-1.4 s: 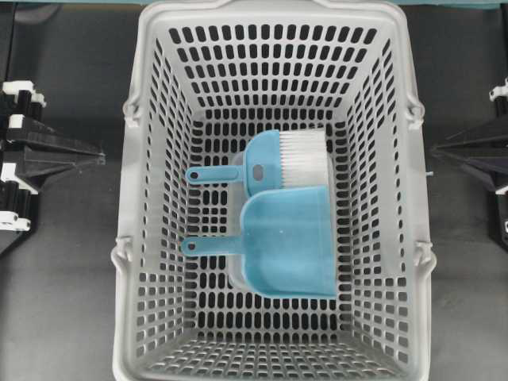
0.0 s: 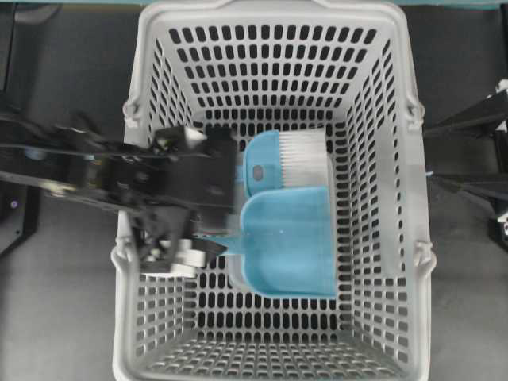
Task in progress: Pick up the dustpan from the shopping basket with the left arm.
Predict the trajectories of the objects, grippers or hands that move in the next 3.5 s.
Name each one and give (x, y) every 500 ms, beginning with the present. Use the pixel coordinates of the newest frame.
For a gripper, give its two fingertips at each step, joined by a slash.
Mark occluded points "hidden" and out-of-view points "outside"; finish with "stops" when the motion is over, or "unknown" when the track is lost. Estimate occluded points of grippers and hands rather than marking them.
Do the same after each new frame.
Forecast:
blue plastic dustpan: (275, 243) (275, 243) (273, 248) (279, 231) (279, 221) stops
robot's left gripper: (231, 191)/(225, 253) (235, 218)/(232, 273) (227, 234)/(225, 256) (233, 210)/(231, 238) (220, 204)/(218, 232) stops

